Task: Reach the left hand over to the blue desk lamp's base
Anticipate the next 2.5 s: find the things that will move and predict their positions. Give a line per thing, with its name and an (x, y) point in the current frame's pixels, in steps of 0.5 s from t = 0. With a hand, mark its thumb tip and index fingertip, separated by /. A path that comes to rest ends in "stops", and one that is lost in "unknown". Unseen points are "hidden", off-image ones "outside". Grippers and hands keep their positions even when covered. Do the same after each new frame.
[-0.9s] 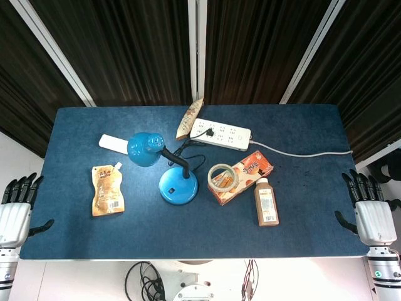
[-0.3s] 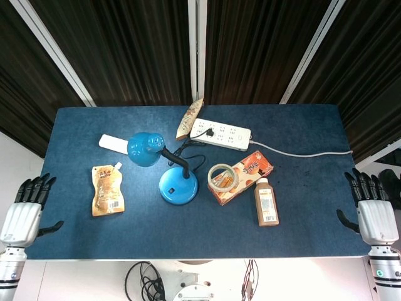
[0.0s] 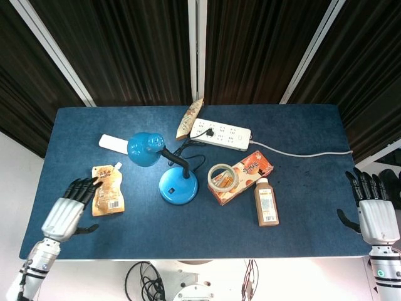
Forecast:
left hand: (98, 225)/(102, 182) (146, 226)/(159, 186) (157, 225)/(174, 190) (159, 226)/(174, 190) stops
right hand: (338, 209)/(346, 172) (343, 209)/(353, 171) (344, 209)/(355, 171) (345, 210)/(357, 173) stops

